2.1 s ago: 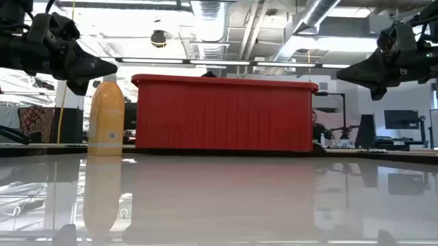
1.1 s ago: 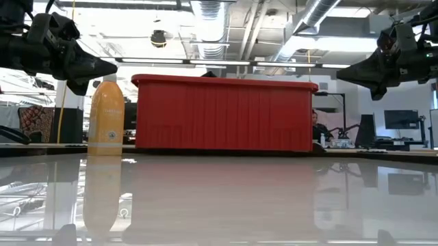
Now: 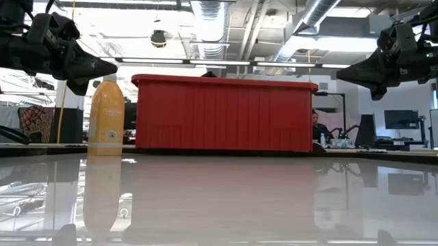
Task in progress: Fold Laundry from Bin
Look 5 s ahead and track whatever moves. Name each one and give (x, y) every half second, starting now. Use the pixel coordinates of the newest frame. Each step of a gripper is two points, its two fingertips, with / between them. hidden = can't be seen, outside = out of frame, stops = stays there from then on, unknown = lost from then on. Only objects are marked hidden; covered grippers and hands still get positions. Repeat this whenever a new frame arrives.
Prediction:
dark blue jeans: (219, 103) (219, 103) (219, 103) (219, 103) (219, 103) (219, 103) (219, 103) (219, 103) (218, 100) (223, 72) (241, 45)
left gripper: (117, 67)/(117, 70) (117, 67)/(117, 70) (115, 66)/(115, 69) (114, 64)/(114, 67) (116, 48)/(116, 51) (125, 67)/(125, 70) (142, 50)/(140, 59) (168, 46)/(162, 55) (164, 45)/(159, 54) (158, 45)/(154, 54) (156, 44)/(153, 54)
right gripper: (337, 73)/(337, 76) (337, 73)/(337, 76) (336, 70)/(336, 73) (336, 65)/(336, 68) (328, 30)/(328, 33) (262, 10)/(264, 13) (244, 66)/(251, 72) (237, 96)/(247, 101) (237, 96)/(240, 98) outside outside

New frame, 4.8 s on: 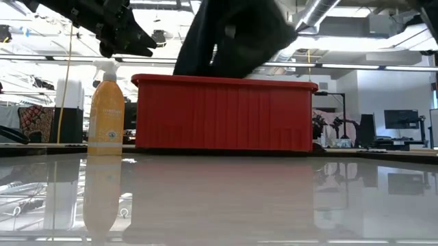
dark blue jeans: (229, 49) (259, 38) (291, 58) (316, 76) (277, 96) (254, 107) (244, 107) (237, 101) (231, 68) (217, 80) (175, 89)
left gripper: (157, 45)/(153, 55) (154, 42)/(154, 53) (149, 38)/(152, 52) (172, 21)/(175, 26) (232, 26)/(218, 60) (217, 36)/(206, 68) (228, 51)/(208, 82) (211, 43)/(205, 54) outside outside outside
right gripper: outside outside outside outside (236, 3)/(238, 8) (217, 18)/(223, 23) (201, 22)/(209, 25) (198, 9)/(206, 16) outside outside (316, 130)/(356, 140)

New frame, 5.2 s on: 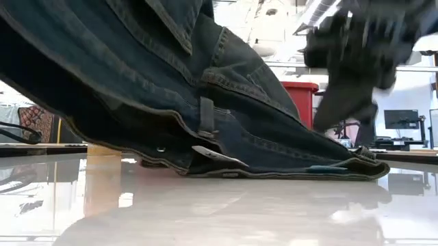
dark blue jeans: (157, 92) (169, 123) (192, 130) (192, 130) (194, 130) (204, 130) (212, 130) (214, 128) (216, 126) (216, 129) (216, 138)
left gripper: outside outside (14, 68)/(14, 75) (8, 63)/(8, 69) (4, 59)/(4, 66) outside outside outside outside outside (75, 58)/(68, 65)
right gripper: (316, 130)/(356, 140) (415, 179)/(425, 181) (322, 0)/(335, 5) (287, 49)/(297, 57) (254, 64)/(269, 78) outside outside outside outside (294, 79)/(301, 82) (292, 84)/(298, 87)

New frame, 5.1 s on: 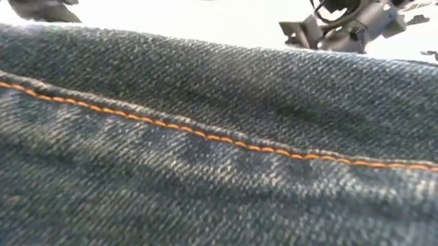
dark blue jeans: (216, 140) (216, 137) (219, 123) (219, 137) (219, 137) (219, 137) (219, 137) (218, 137) (216, 141) stops
right gripper: (291, 85)/(298, 89) (301, 92)/(308, 96) outside outside (281, 68)/(291, 72) (270, 90)/(280, 91) (262, 99)/(271, 99) (247, 75)/(253, 76) (199, 16)/(204, 20) (222, 55)/(234, 59) (219, 68)/(240, 75)

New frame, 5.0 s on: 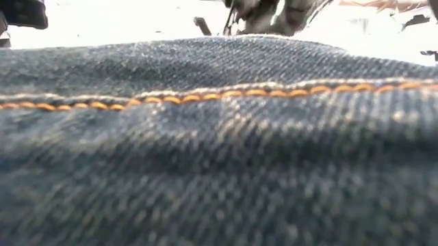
dark blue jeans: (216, 143) (216, 143) (217, 142) (196, 141) (157, 140) (157, 140) (163, 143) (173, 150) (185, 165) (182, 160) (190, 163)
left gripper: outside outside outside outside outside (86, 112)/(64, 116) (89, 139)/(75, 142) (43, 168)/(35, 168) (34, 171)/(24, 171) (80, 154)/(70, 157) (57, 148)/(47, 151)
right gripper: (219, 68)/(240, 75) (249, 76)/(265, 80) (280, 84)/(290, 86) (329, 111)/(336, 111) (363, 144)/(370, 145) (290, 93)/(298, 95) (273, 98)/(279, 100) (294, 138)/(301, 140) (356, 130)/(360, 130) (281, 116)/(285, 117) (330, 148)/(335, 148)

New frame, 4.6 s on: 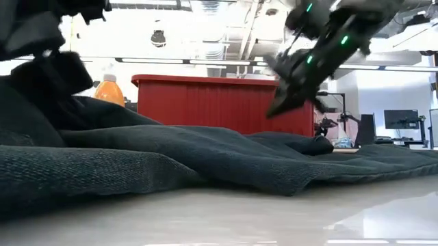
dark blue jeans: (181, 159) (192, 164) (198, 163) (198, 163) (195, 163) (210, 153) (219, 159) (214, 162) stops
left gripper: (92, 150)/(82, 154) (48, 147)/(38, 150) (31, 147)/(21, 150) (24, 147)/(14, 150) (10, 143)/(2, 147) (15, 141)/(6, 144) (24, 140)/(14, 143) (19, 140)/(9, 143) stops
right gripper: (266, 115)/(270, 117) (346, 156)/(351, 156) (322, 76)/(325, 77) (319, 134)/(328, 135) (296, 154)/(311, 156) (311, 93)/(318, 95) (349, 58)/(354, 60) (355, 83)/(371, 87) (354, 117)/(373, 120) (348, 143)/(370, 145) (351, 144)/(368, 146)

